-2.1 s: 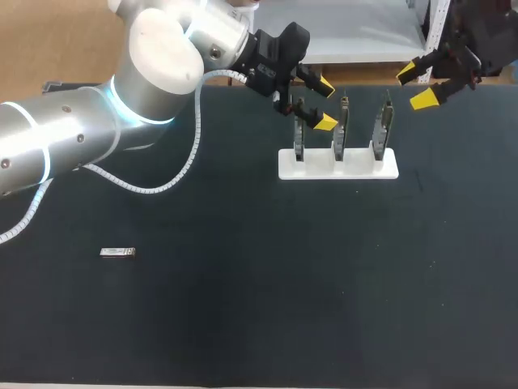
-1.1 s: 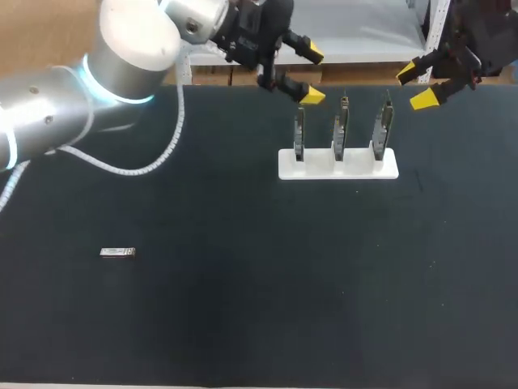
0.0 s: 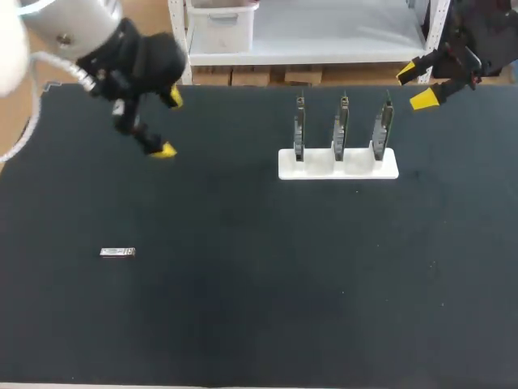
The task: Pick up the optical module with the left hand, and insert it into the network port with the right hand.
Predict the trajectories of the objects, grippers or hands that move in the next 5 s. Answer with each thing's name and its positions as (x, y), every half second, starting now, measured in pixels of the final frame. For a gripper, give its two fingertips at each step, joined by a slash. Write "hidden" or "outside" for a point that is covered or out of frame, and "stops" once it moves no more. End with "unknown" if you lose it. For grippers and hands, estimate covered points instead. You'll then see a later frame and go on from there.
silver optical module: (117, 252) (117, 252) (117, 252) (117, 252) (117, 252) (117, 252) (117, 252) (118, 254) (125, 252) (147, 215) (183, 140)
robot's left gripper: (175, 107)/(169, 151) (136, 158)/(129, 205) (118, 192)/(112, 237) (110, 216)/(105, 259) (105, 230)/(100, 273) (112, 237)/(105, 278) (107, 243)/(100, 284) (106, 251)/(101, 279) (108, 259)/(107, 265) (128, 224)/(128, 230) (141, 127)/(143, 133)

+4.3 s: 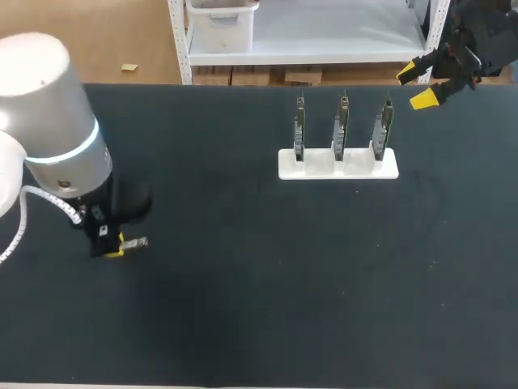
silver optical module: (132, 245) (169, 170) (205, 95) (247, 37) (310, 41) (366, 42) (379, 52) (391, 61) (397, 64) (396, 68) (395, 70)
robot's left gripper: (117, 247)/(117, 253) (133, 167)/(134, 173) (173, 80)/(175, 86) (250, 42)/(251, 48) (323, 52)/(323, 58) (366, 55)/(366, 60) (380, 63)/(381, 67) (392, 74)/(393, 79) (397, 76)/(398, 80) (396, 81)/(397, 85) (396, 85)/(397, 89)

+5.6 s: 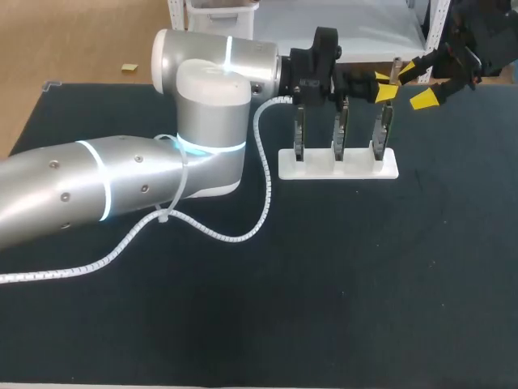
robot's right gripper: (411, 103)/(398, 81) (411, 103)/(398, 81) (411, 103)/(398, 81) (411, 103)/(398, 81) (411, 103)/(398, 81) (411, 83)/(401, 59) (402, 76)/(393, 51) (399, 83)/(387, 57) (399, 84)/(387, 58) (397, 75)/(393, 64) (396, 73)/(395, 69)

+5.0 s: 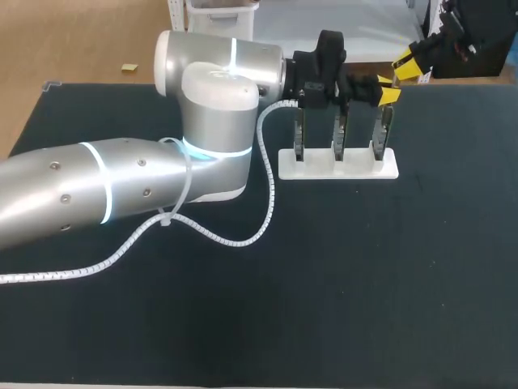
robot's left gripper: (395, 90)/(397, 94) (391, 80)/(400, 105) (382, 88)/(391, 119) (375, 91)/(382, 124) (374, 97)/(381, 129) (374, 99)/(381, 131) (373, 101)/(381, 132) stops

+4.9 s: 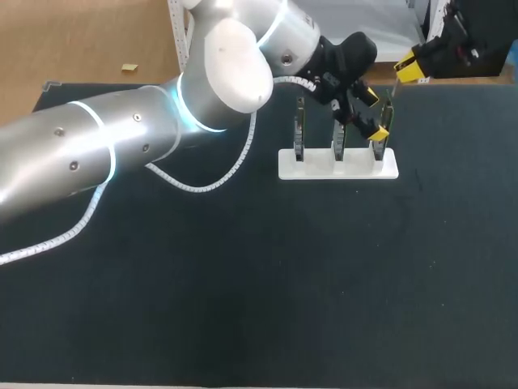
silver optical module: (397, 83) (395, 86) (394, 88) (394, 89) (392, 89) stops
robot's right gripper: (398, 76)/(397, 72) (397, 81)/(395, 77) (395, 83)/(393, 79) (395, 85)/(393, 80) (393, 83)/(391, 79) (391, 84)/(390, 80) (391, 84)/(389, 80) (390, 83)/(388, 79) (390, 82)/(389, 78) (391, 82)/(390, 77) (390, 86)/(388, 82)

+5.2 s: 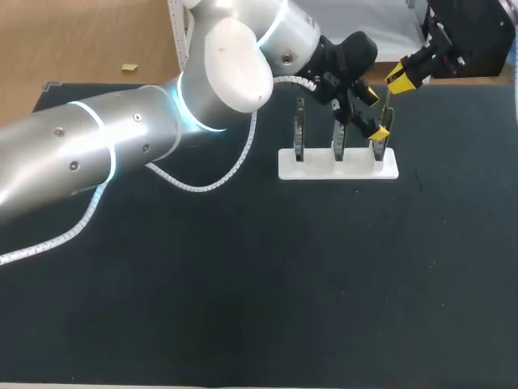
silver optical module: (389, 93) (389, 94) (389, 95) (389, 95) (389, 96) (389, 98) (387, 107) stops
robot's left gripper: (375, 103)/(383, 135) (375, 103)/(383, 135) (375, 103)/(383, 135) (375, 103)/(383, 135) (375, 103)/(383, 135) (375, 103)/(383, 135) (375, 103)/(383, 135) (375, 103)/(383, 135) (375, 103)/(383, 135) (374, 101)/(383, 133) (365, 82)/(375, 115)
robot's right gripper: (390, 88)/(389, 84) (391, 92)/(388, 84) (398, 87)/(390, 62) (397, 70)/(392, 57) (390, 71)/(390, 71) (389, 79)/(389, 79) (388, 92)/(388, 92) (387, 96)/(387, 96) (387, 96)/(387, 96) (388, 86)/(388, 86) (395, 69)/(395, 69)

